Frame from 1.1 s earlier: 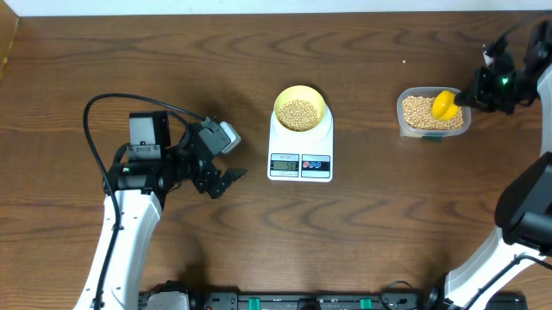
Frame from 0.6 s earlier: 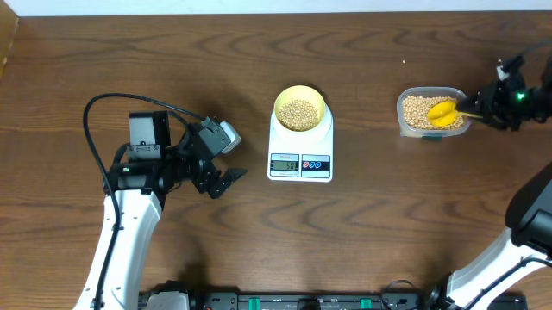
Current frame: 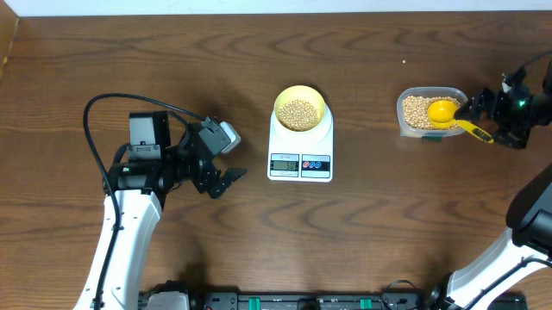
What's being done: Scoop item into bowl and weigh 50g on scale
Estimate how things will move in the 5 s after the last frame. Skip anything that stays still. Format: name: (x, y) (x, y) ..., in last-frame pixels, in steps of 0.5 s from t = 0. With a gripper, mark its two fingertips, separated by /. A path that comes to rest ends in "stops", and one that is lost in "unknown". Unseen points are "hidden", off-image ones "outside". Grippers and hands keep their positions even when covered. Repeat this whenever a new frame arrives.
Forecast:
robot's right gripper: (457, 115)/(488, 136) (474, 104)/(512, 129) (456, 84)/(498, 105) (466, 70)/(511, 90) (486, 67)/(541, 82) (490, 80)/outside (448, 141)/(511, 139) (419, 164)/(473, 159) (414, 174)/(463, 171) stops

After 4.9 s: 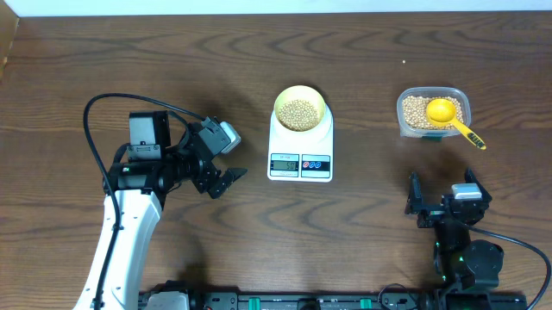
robot's left gripper: (221, 136)/(243, 169) (221, 136)/(243, 169) (217, 125)/(242, 160) (152, 119)/(201, 131) (151, 159)/(200, 163) (157, 171)/(202, 174) stops

